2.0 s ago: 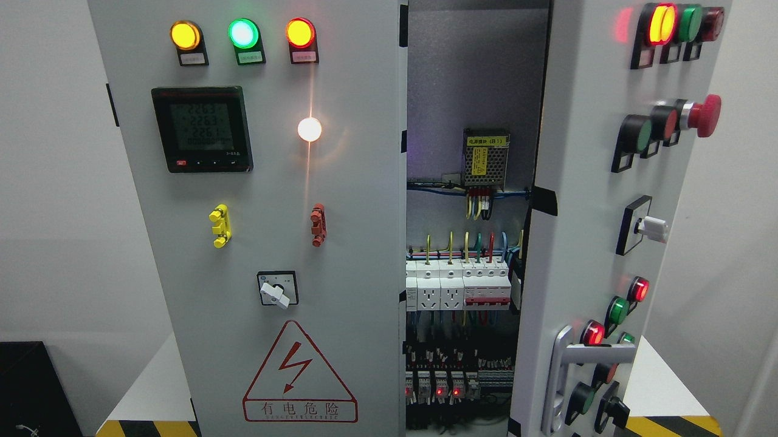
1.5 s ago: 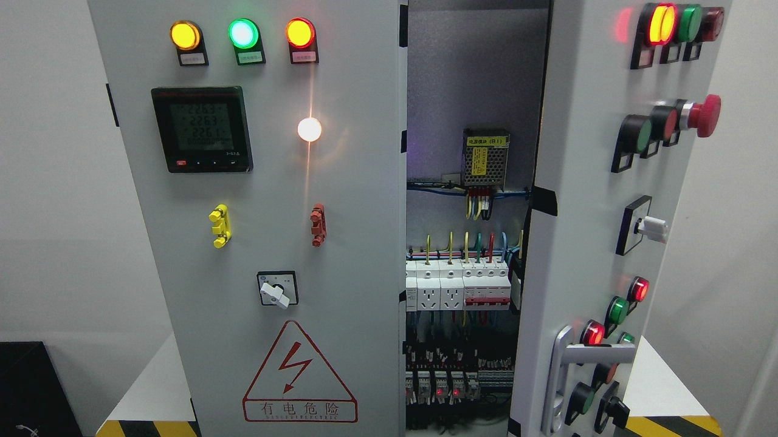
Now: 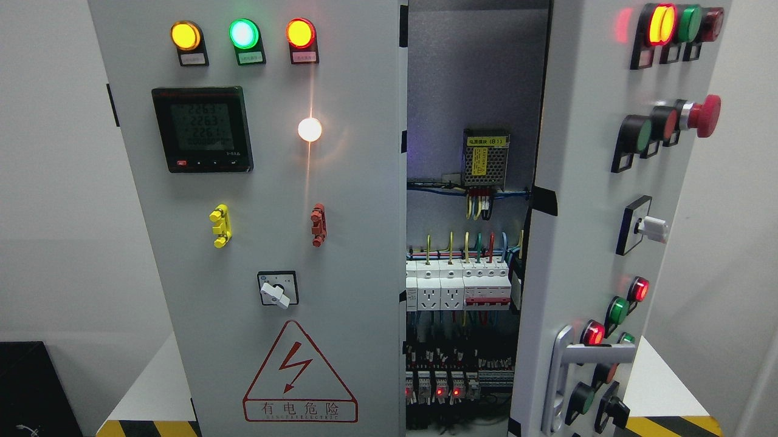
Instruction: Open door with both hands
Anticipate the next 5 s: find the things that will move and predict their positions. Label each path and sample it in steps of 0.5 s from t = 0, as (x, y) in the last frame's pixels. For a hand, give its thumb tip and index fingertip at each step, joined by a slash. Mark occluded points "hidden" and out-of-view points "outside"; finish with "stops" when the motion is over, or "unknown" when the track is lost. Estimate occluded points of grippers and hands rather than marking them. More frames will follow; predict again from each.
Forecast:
left robot hand: outside outside outside outside outside outside (321, 295)/(407, 276) (328, 239)/(427, 232) (341, 192)/(457, 198) (376, 186)/(493, 199) (413, 189)/(527, 205)

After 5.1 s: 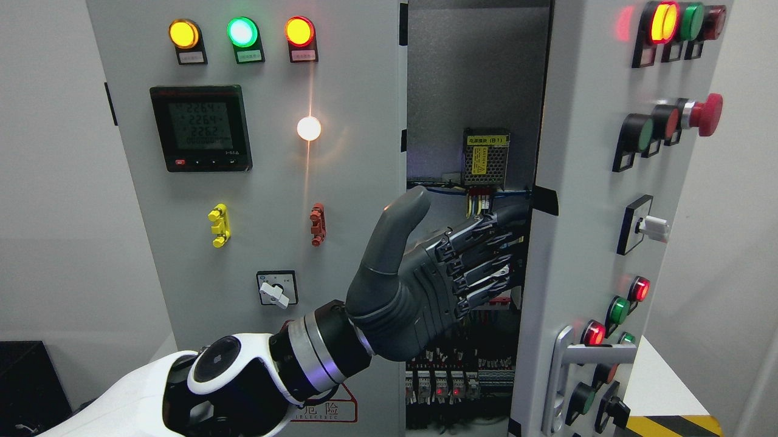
grey cabinet door with handle and buttons: (615, 209) (616, 209) (639, 211) (664, 215) (688, 221) (706, 231) (713, 236) (717, 240) (721, 244) (722, 248) (722, 251)
left robot hand: (421, 189)/(535, 206) (451, 189)/(562, 209) (482, 193)/(597, 216) (524, 201)/(635, 226) (567, 208)/(678, 235) (618, 209)/(741, 240) (672, 205)/(761, 240) (728, 201)/(770, 238) (774, 198)/(777, 238) (777, 200)/(777, 245) (777, 212)/(777, 258)

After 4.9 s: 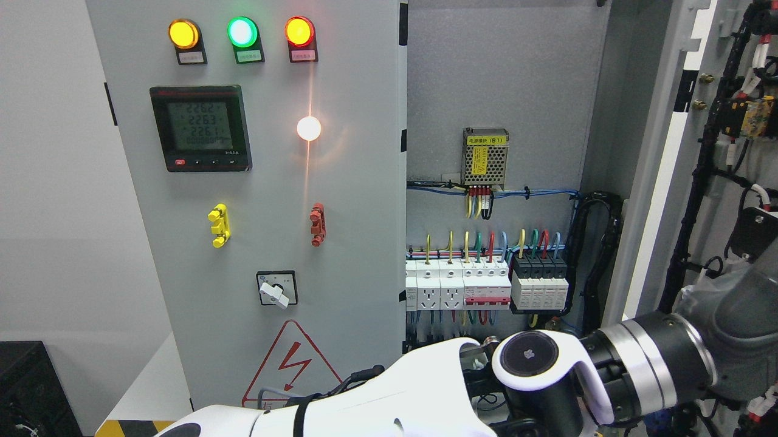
left robot hand: (777, 209)/(777, 255) (777, 225)/(777, 269) (721, 229)/(760, 268) (664, 234)/(742, 266) (607, 239)/(723, 265) outside outside outside outside outside outside

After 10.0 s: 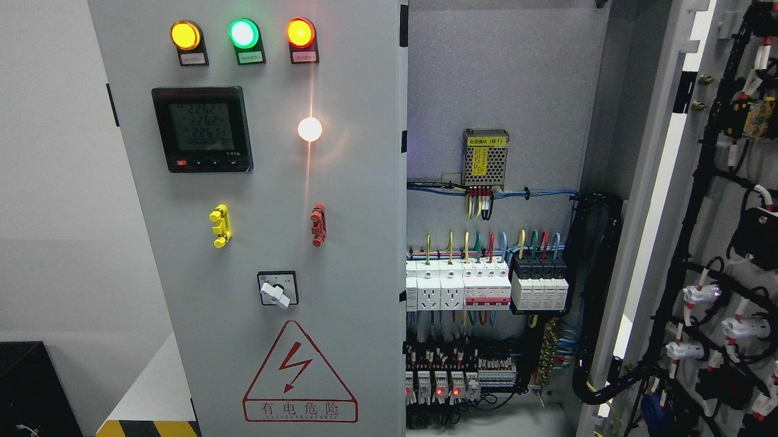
right robot hand: outside (508, 436)/(481, 399) (494, 426)/(466, 370) (473, 380)/(448, 323) (461, 334)/(439, 288) (459, 307)/(440, 267) (458, 286)/(436, 254) (451, 275)/(429, 249) (443, 270)/(418, 249) (446, 260)/(419, 242) (450, 255)/(421, 240)

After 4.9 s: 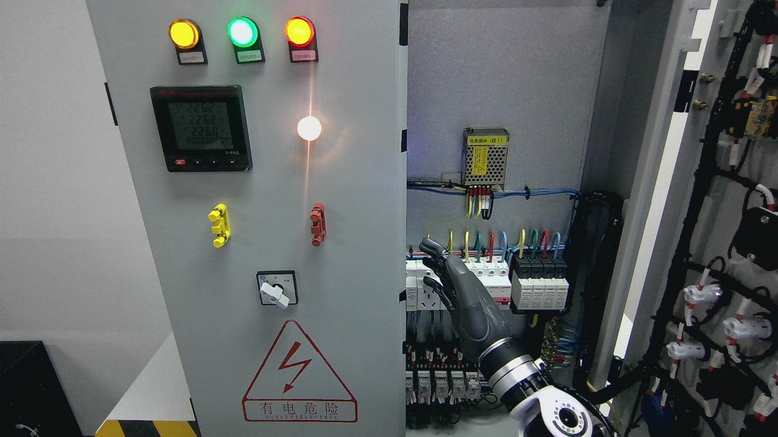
right robot hand: (451, 256)/(422, 240) (447, 252)/(417, 237) (452, 245)/(418, 234) (452, 242)/(415, 231) (445, 244)/(406, 233) (447, 242)/(404, 229) (451, 239)/(404, 229) (449, 238)/(401, 229) (446, 237)/(399, 228) stops

